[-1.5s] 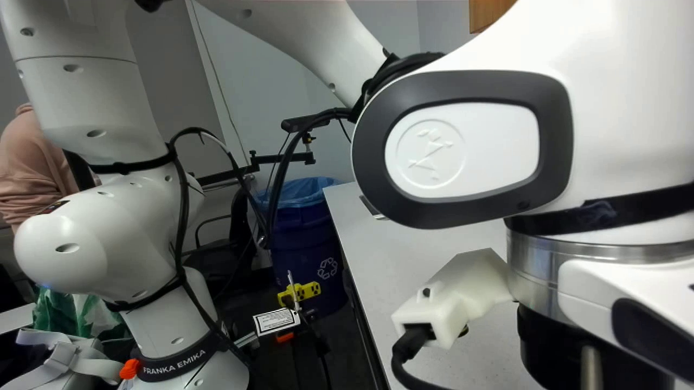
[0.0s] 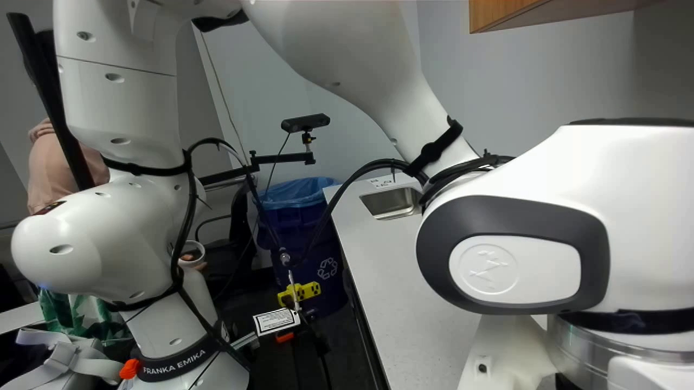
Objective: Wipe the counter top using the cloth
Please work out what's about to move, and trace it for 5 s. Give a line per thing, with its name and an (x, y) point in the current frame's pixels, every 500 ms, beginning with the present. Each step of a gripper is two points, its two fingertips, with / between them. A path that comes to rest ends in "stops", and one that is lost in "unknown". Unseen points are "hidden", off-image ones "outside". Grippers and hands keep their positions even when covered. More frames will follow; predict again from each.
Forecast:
off-white cloth: hidden (588, 376) (607, 385) hidden hidden hidden (596, 360) hidden hidden hidden (520, 330)
gripper: outside outside (615, 379)/(612, 374) outside outside outside (610, 363)/(606, 359) outside outside outside (539, 325)/(535, 322)

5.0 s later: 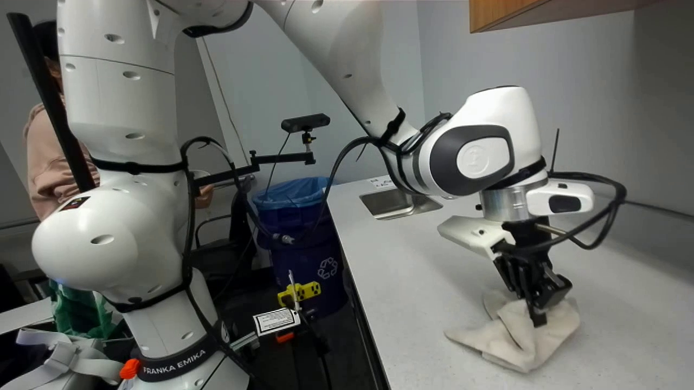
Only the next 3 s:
off-white cloth: (520, 330) (513, 322) (506, 313) (500, 304) stops
gripper: (539, 325)/(535, 322) (515, 281)/(510, 279) (520, 280)/(489, 267) (503, 262)/(457, 245) (484, 233)/(434, 222) stops

